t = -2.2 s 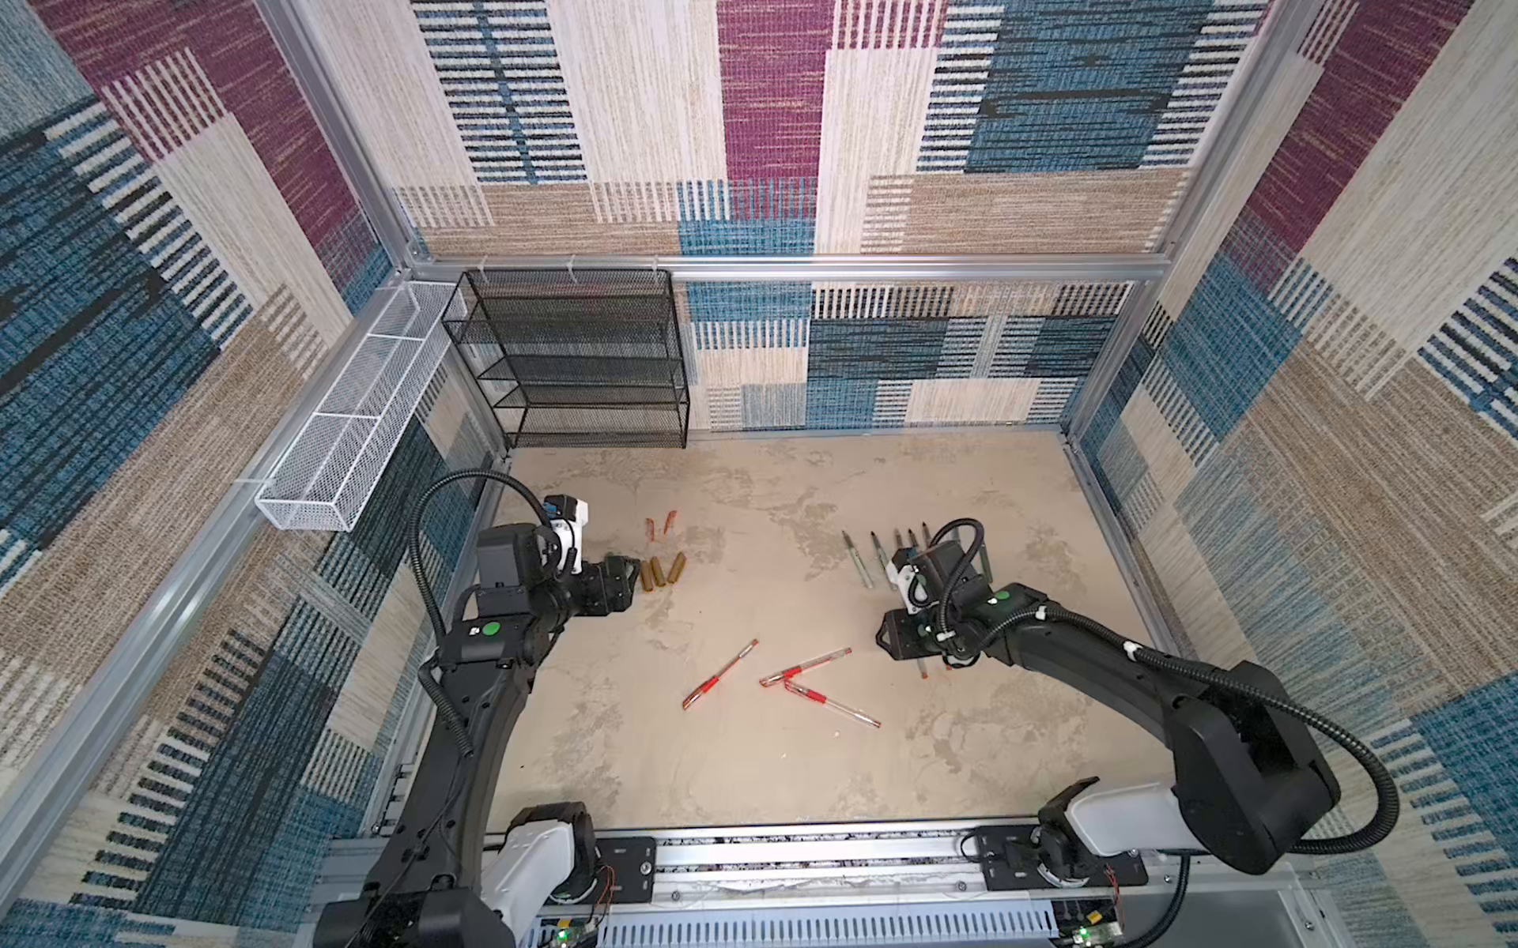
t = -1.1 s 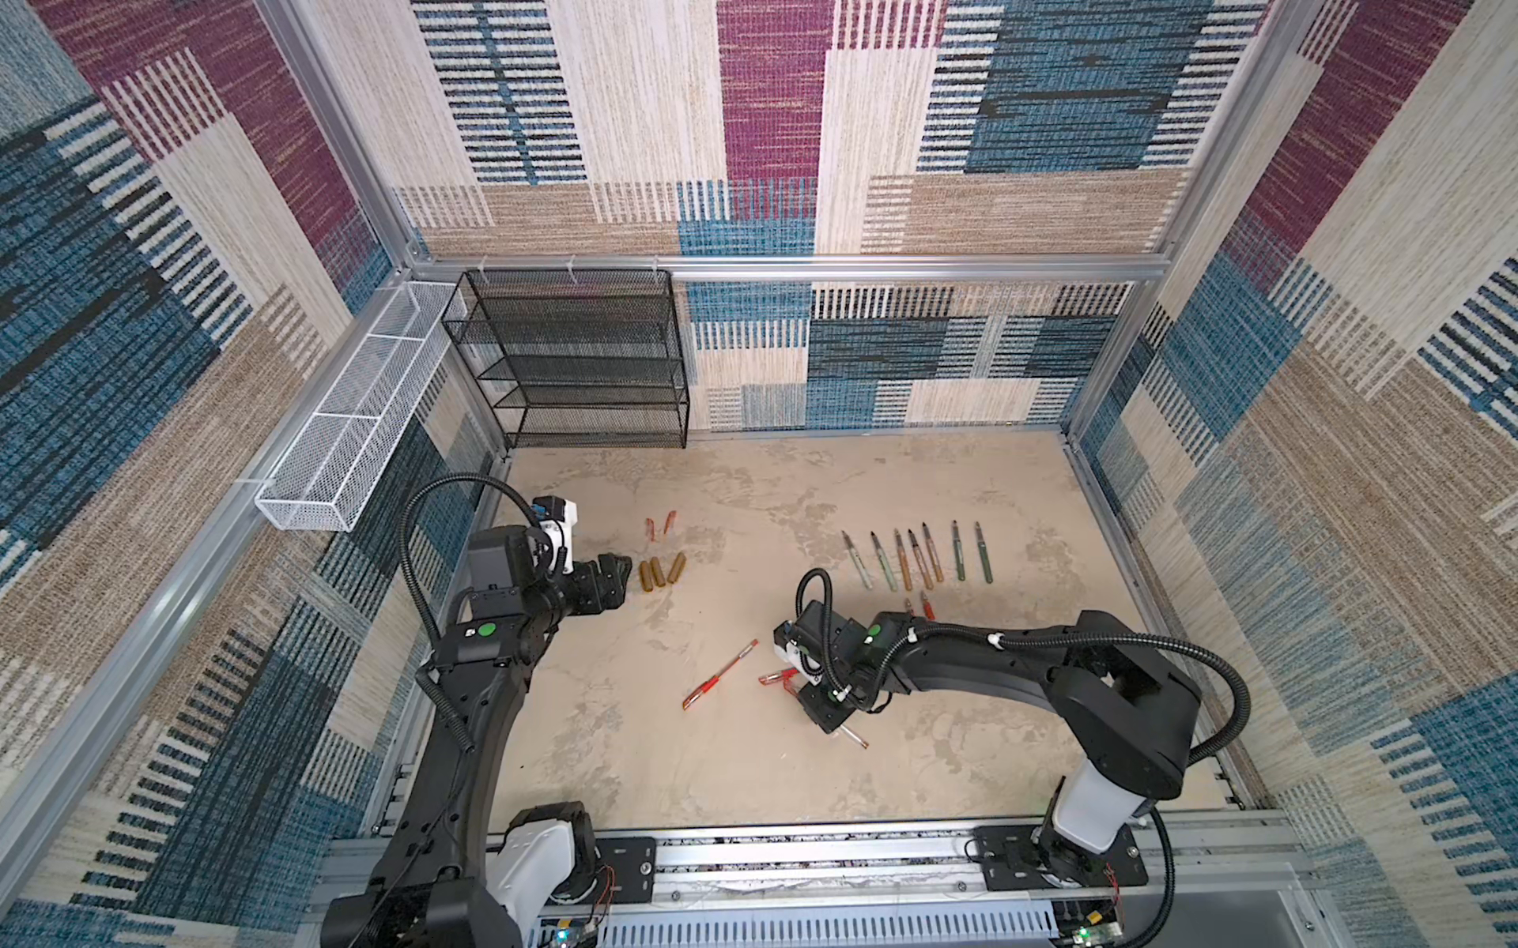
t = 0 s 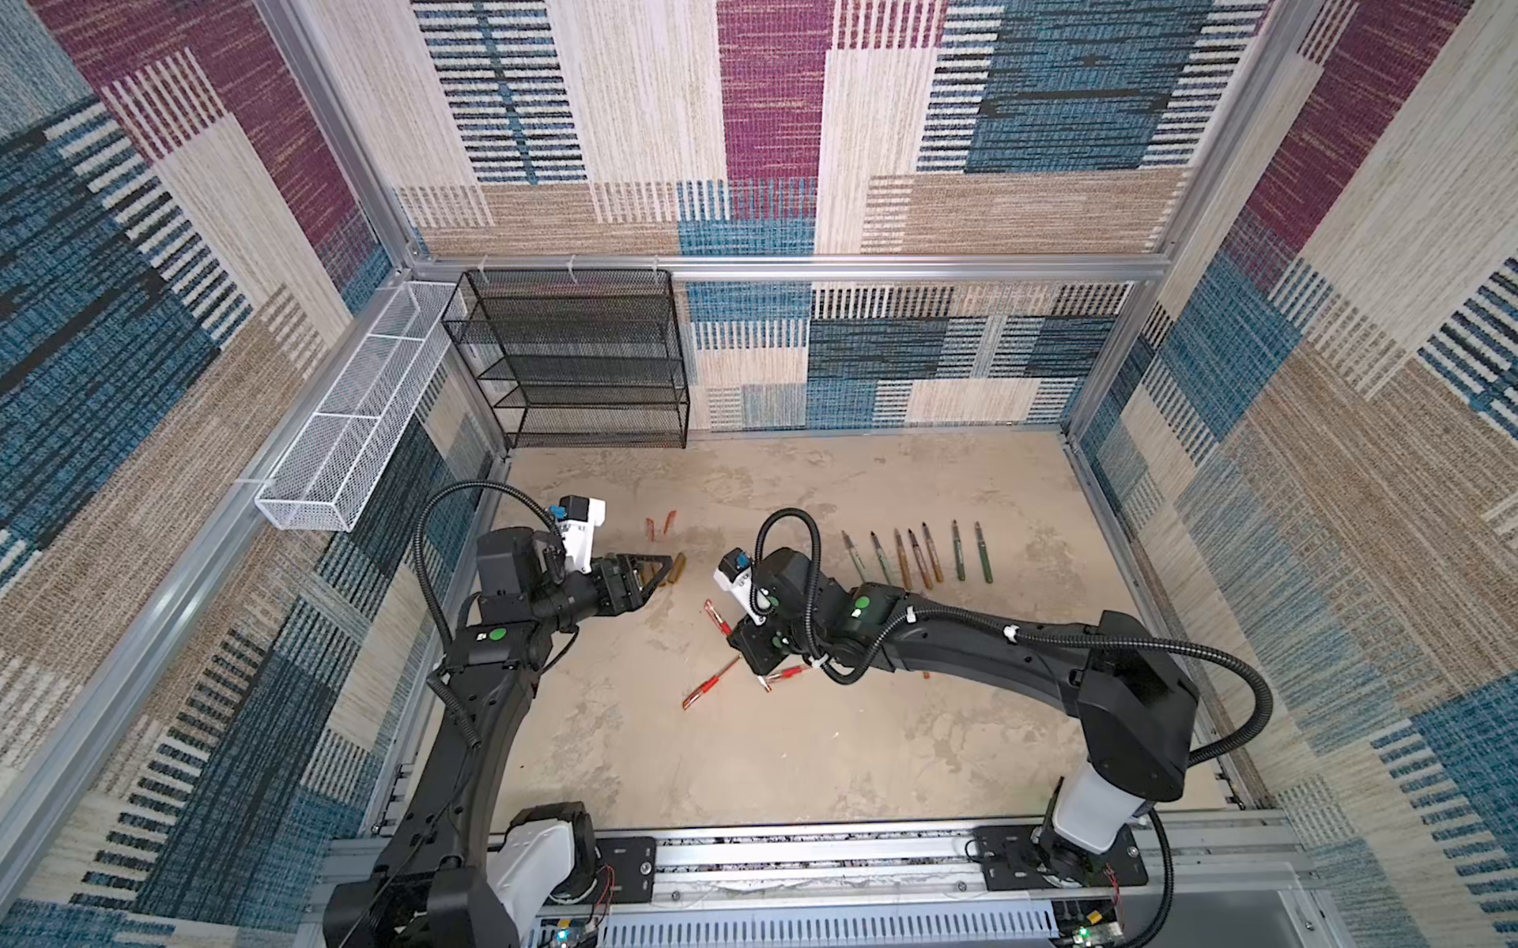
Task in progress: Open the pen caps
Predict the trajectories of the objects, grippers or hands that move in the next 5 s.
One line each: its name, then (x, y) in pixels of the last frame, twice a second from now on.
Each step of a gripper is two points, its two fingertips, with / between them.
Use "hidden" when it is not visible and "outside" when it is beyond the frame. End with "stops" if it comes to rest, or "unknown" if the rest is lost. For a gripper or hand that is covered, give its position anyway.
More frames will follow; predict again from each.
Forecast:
red pen: (742, 647) (734, 642) (725, 637) (721, 633) (725, 636) (773, 658) (826, 651) (855, 658) (861, 654) (872, 636) (883, 629)
red pen cap: (716, 616) (707, 607) (699, 599) (695, 595) (687, 587) (652, 533) (628, 529) (619, 526) (626, 531) stops
robot's left gripper: (641, 564)/(669, 561) (679, 576)/(699, 575) (701, 578)/(702, 578) (695, 576)/(698, 576) (691, 578)/(693, 578) (650, 522)/(654, 521) (625, 520)/(629, 519) (621, 512)/(625, 512) (623, 524)/(629, 523) (626, 502)/(641, 501) (627, 520)/(648, 518)
robot's right gripper: (731, 640)/(735, 637) (713, 617)/(716, 614) (707, 618)/(710, 615) (708, 635)/(713, 631) (717, 641)/(720, 638) (770, 668)/(773, 665) (822, 662)/(826, 661) (850, 669)/(854, 667) (856, 664)/(859, 663) (864, 648)/(868, 647) (882, 636)/(886, 635)

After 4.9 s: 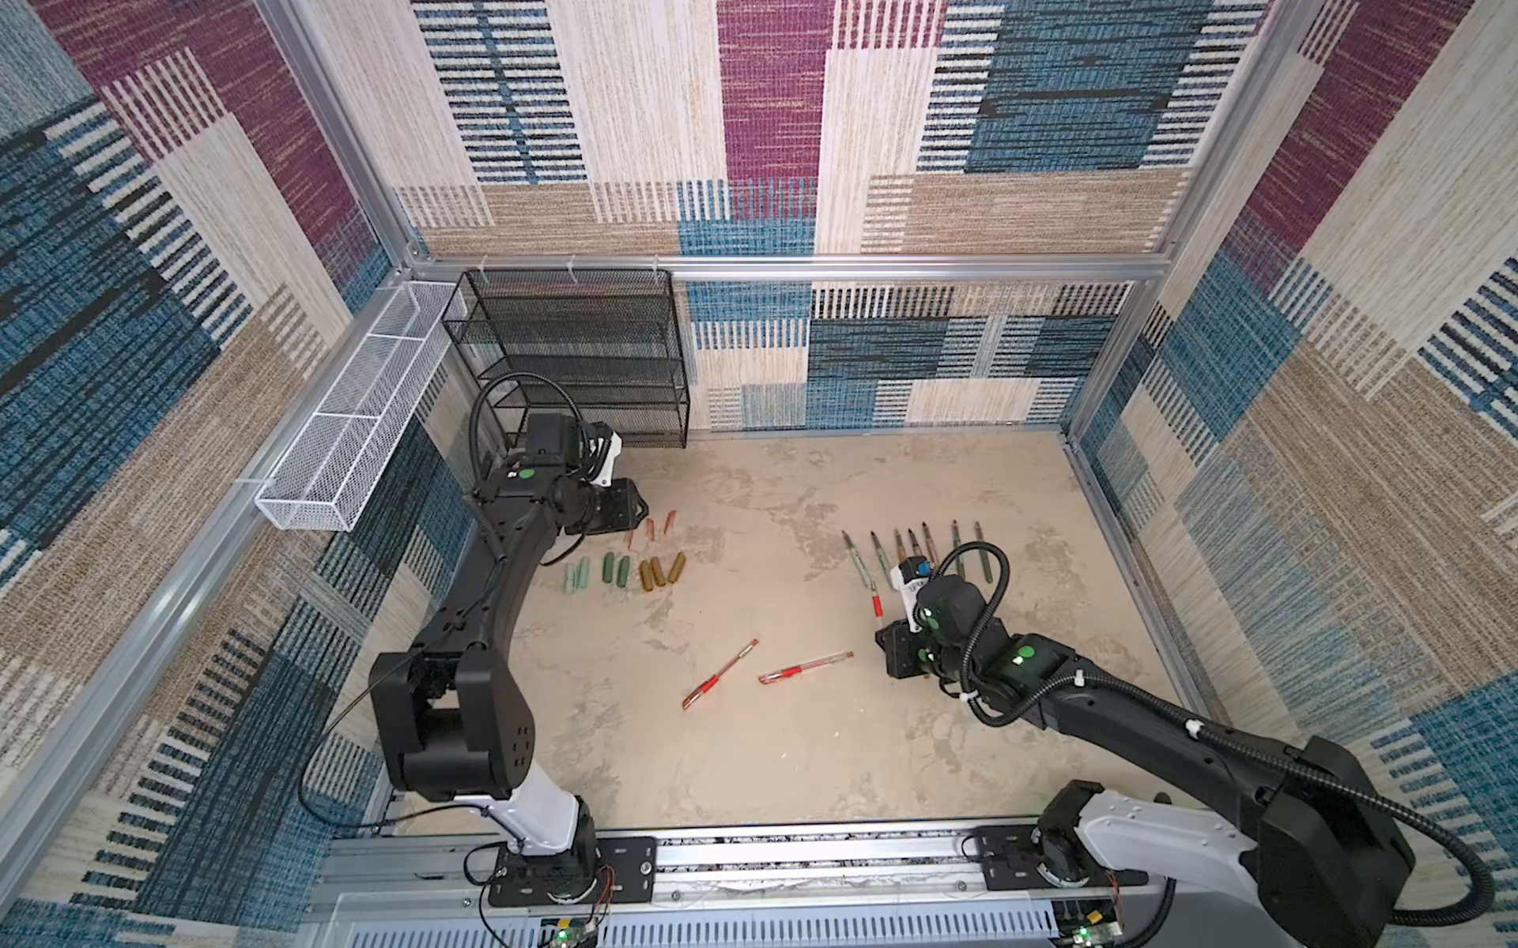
red pen: (809, 666) (809, 666) (809, 666) (809, 666) (809, 666) (809, 666) (806, 668) (816, 673) (802, 638) (735, 611) (716, 626)
red pen cap: (773, 678) (773, 678) (773, 678) (773, 678) (773, 678) (773, 678) (771, 675) (780, 659) (771, 614) (712, 571) (695, 585)
robot's left gripper: (627, 513)/(648, 510) (615, 567)/(651, 567) (591, 572)/(637, 571) (585, 567)/(632, 565) (582, 565)/(630, 563) (575, 564)/(623, 561) (573, 565)/(621, 562) (574, 566)/(621, 562) (603, 556)/(641, 552) (664, 560)/(686, 559) (690, 568)/(698, 568)
robot's right gripper: (879, 636)/(882, 636) (886, 642)/(890, 641) (894, 641)/(898, 641) (887, 630)/(901, 629) (849, 622)/(870, 611) (823, 661)/(838, 634) (810, 675)/(816, 658) (811, 675)/(812, 672) (797, 641)/(799, 638) (729, 611)/(731, 608) (705, 613)/(708, 611)

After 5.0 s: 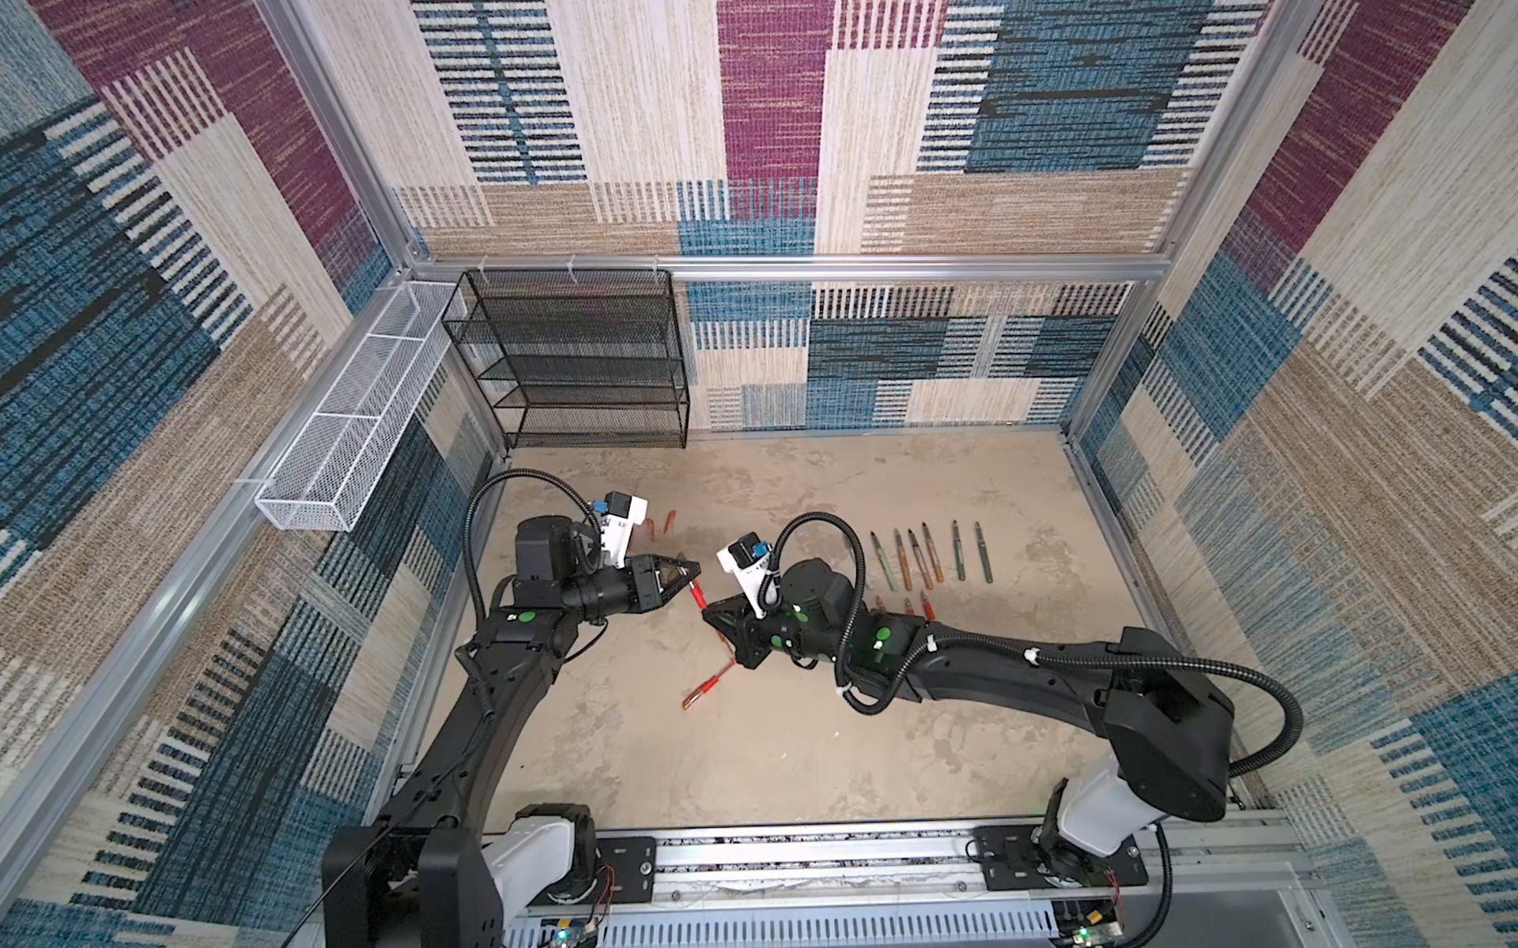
red pen: (716, 626) (712, 623) (708, 623) (761, 645) (829, 649) (865, 655) (870, 660) (870, 657) (869, 645) stops
red pen cap: (695, 585) (693, 583) (689, 583) (650, 537) (619, 514) (612, 521) stops
robot's left gripper: (690, 568)/(698, 568) (693, 569)/(696, 568) (690, 569)/(692, 568) (647, 503)/(651, 502) (616, 508)/(621, 507) (609, 510)/(613, 510) (606, 524)/(613, 525) (598, 506)/(621, 507) (600, 533)/(641, 533) (596, 556)/(648, 558) (585, 552)/(638, 552)
robot's right gripper: (705, 613)/(708, 611) (698, 616)/(703, 611) (697, 617)/(697, 617) (752, 668)/(754, 666) (828, 641)/(831, 640) (863, 655)/(866, 655) (867, 660)/(870, 659) (867, 657)/(870, 656) (865, 638)/(868, 638) stops

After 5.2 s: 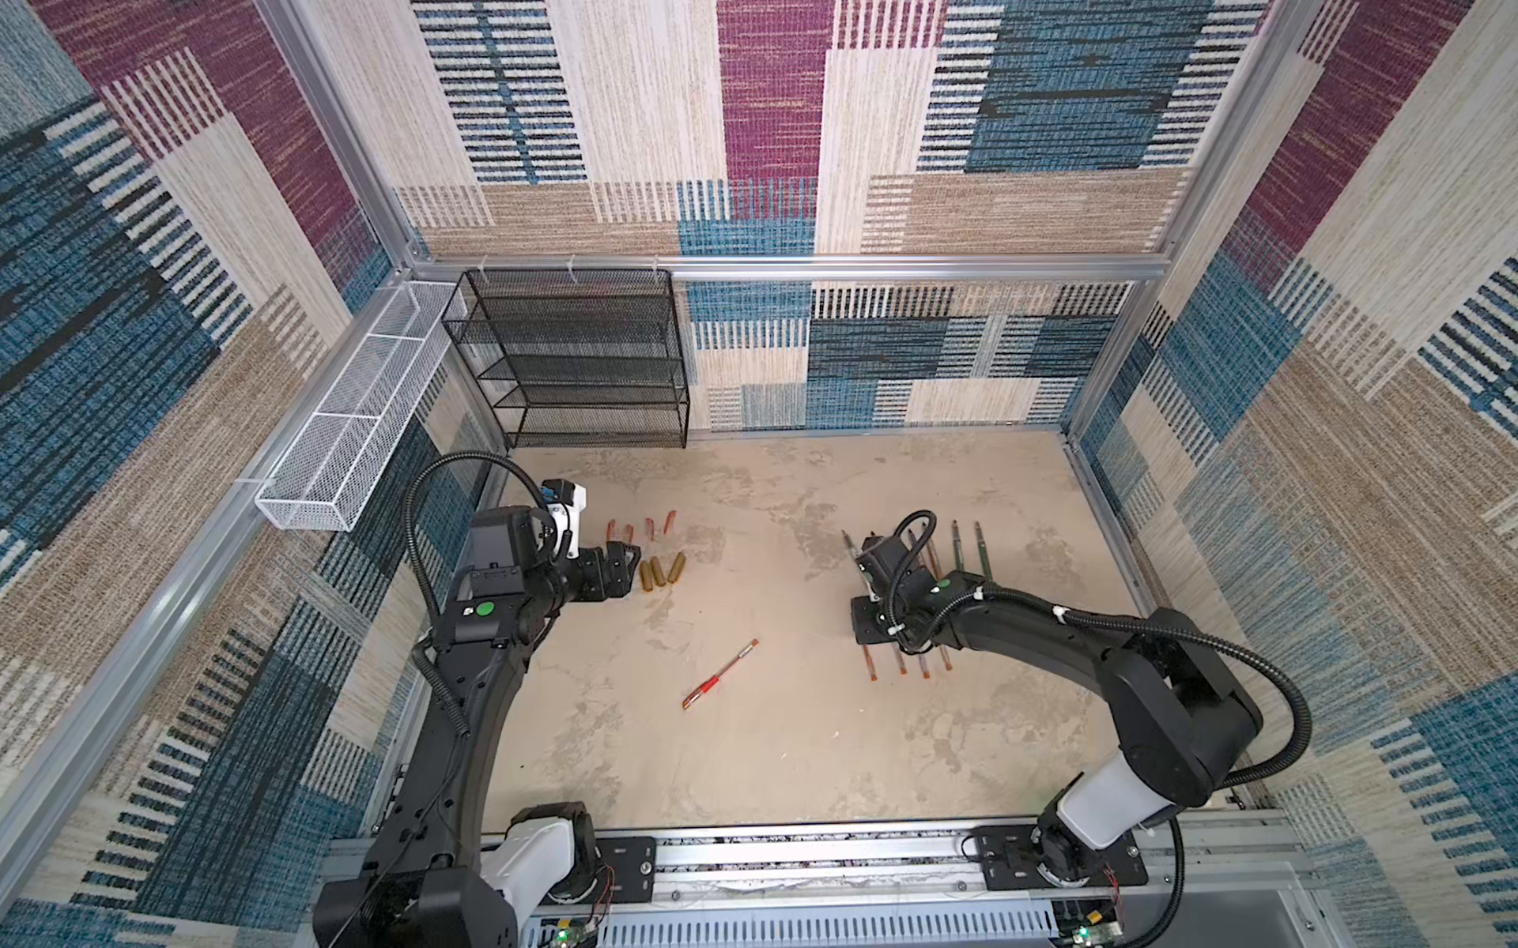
red pen: (721, 673) (721, 673) (722, 676) (725, 687) (726, 693) (735, 683) (759, 661) (744, 643) (719, 627) (708, 621) (704, 621)
red pen cap: (693, 697) (693, 697) (691, 697) (690, 694) (689, 691) (700, 674) (731, 636) (720, 612) (697, 592) (689, 586) (685, 584)
robot's left gripper: (584, 553)/(637, 552) (577, 553)/(630, 551) (572, 555)/(625, 551) (571, 554)/(623, 549) (566, 553)/(619, 547) (564, 553)/(616, 547) (577, 553)/(624, 546) (635, 557)/(665, 548) (683, 575)/(702, 570) stops
robot's right gripper: (856, 623)/(874, 621) (751, 628)/(779, 616) (716, 649)/(738, 636) (729, 691)/(747, 675) (724, 705)/(741, 684) (731, 694)/(739, 683) (762, 675)/(766, 672) (732, 621)/(735, 619) (704, 617)/(708, 615) stops

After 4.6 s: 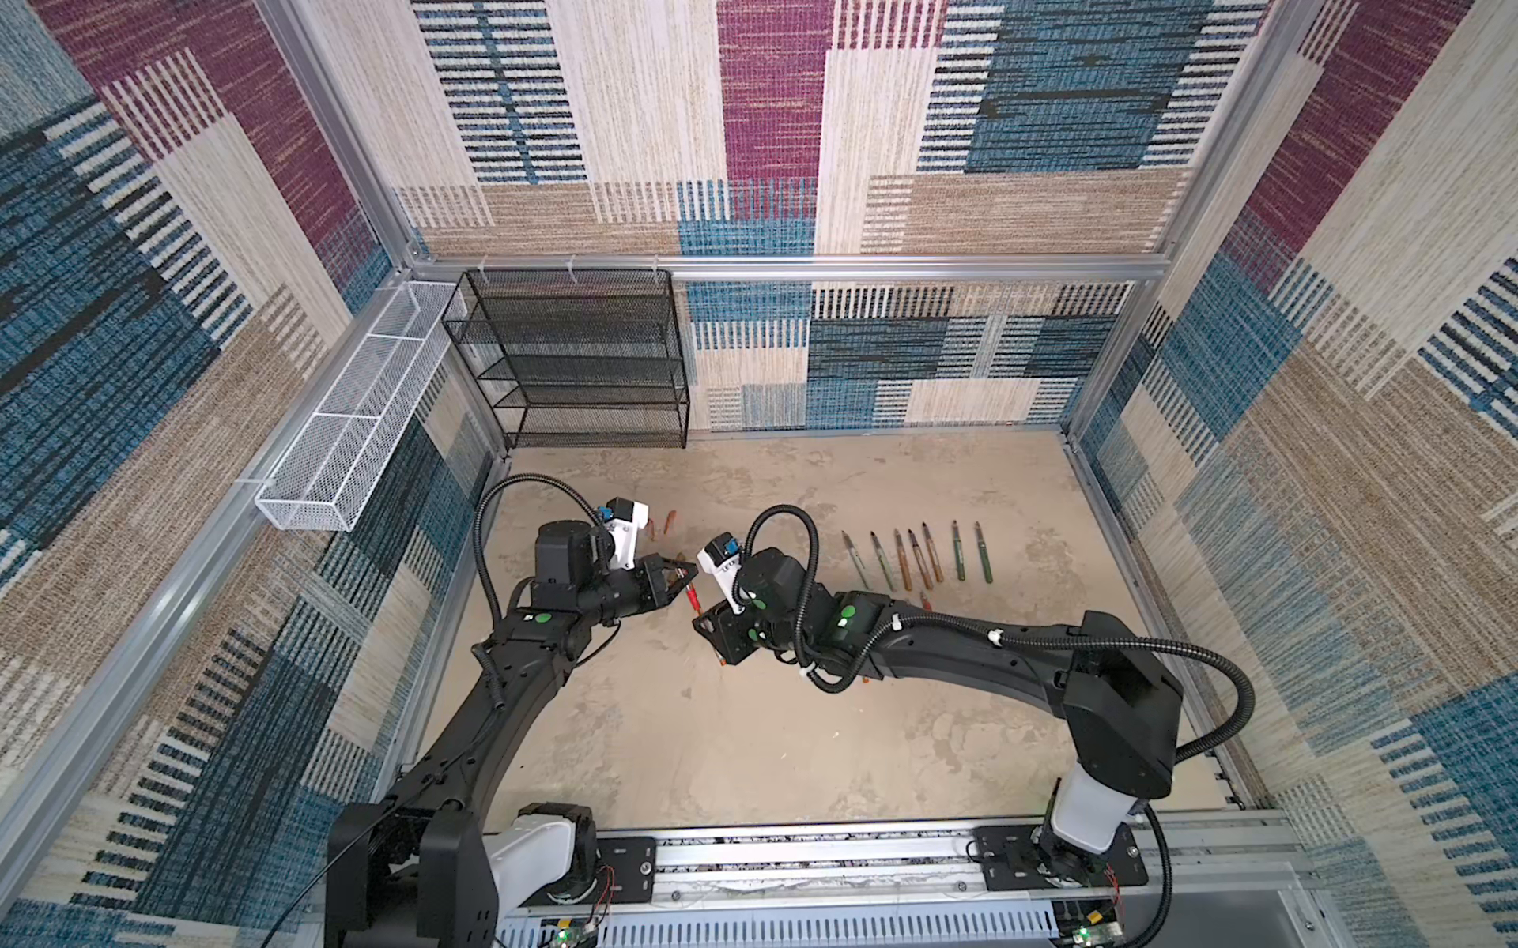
red pen: (707, 621) (703, 621) (755, 653) (806, 657) (824, 654) (831, 648) (830, 640) stops
red pen cap: (688, 585) (684, 583) (626, 524) (599, 511) (594, 521) (592, 529) (591, 531) hidden (591, 531) stops
robot's left gripper: (692, 570)/(696, 569) (688, 569)/(691, 568) (618, 498)/(622, 497) (590, 498)/(595, 498) (592, 525)/(597, 525) (582, 520)/(601, 521) (563, 510)/(609, 507) (566, 544)/(627, 541) (563, 541)/(625, 538) (563, 539)/(624, 536) (570, 567)/(630, 568)
robot's right gripper: (694, 625)/(709, 615) (696, 622)/(699, 621) (750, 669)/(753, 667) (801, 658)/(804, 657) (821, 657)/(825, 656) (826, 651)/(829, 651) (825, 636)/(829, 635) (820, 639)/(824, 639) (822, 639)/(834, 637) (824, 594)/(850, 591) (906, 536)/(969, 535)

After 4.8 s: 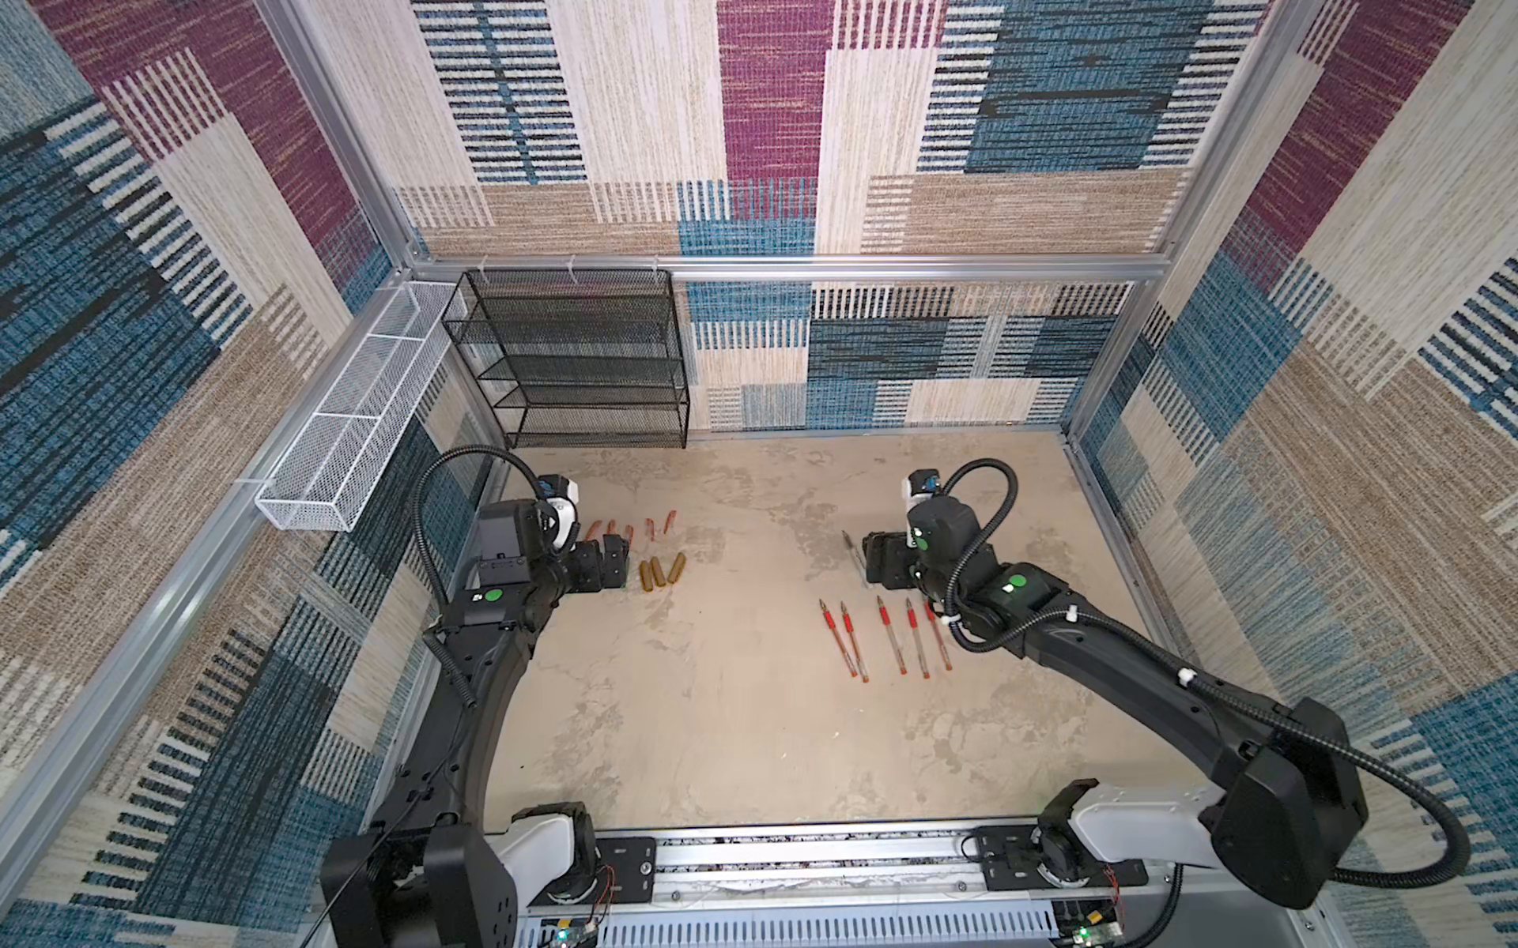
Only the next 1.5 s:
robot's left gripper: (565, 548)/(626, 546) (580, 585)/(638, 589) (587, 586)/(643, 591) (572, 561)/(630, 560)
robot's right gripper: (864, 543)/(916, 540) (946, 554)/(1011, 553) (965, 577)/(1028, 571) (974, 551)/(1035, 550)

